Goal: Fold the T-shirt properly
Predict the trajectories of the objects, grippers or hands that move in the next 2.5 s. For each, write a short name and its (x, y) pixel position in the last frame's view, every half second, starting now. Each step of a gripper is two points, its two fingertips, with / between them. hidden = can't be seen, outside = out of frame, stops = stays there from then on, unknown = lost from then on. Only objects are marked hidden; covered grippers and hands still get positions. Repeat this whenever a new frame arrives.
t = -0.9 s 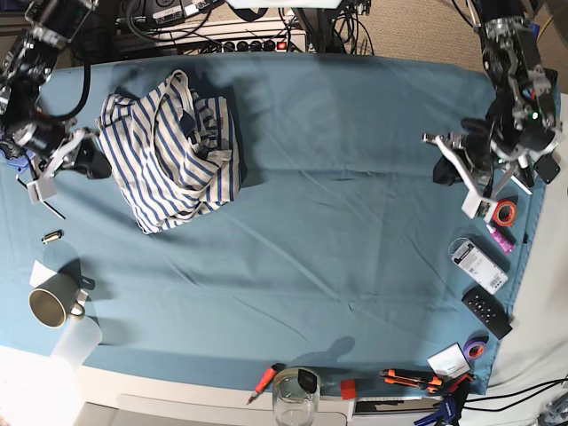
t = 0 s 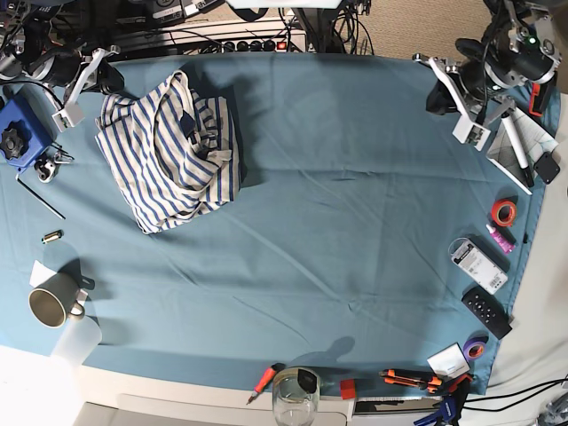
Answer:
robot's left gripper: (430, 113)/(430, 113) (421, 74)/(420, 73) (418, 30)/(417, 29) outside (424, 7)/(423, 7) (432, 6)/(431, 6)
robot's right gripper: (121, 77)/(120, 78) (123, 53)/(122, 54) outside outside outside outside

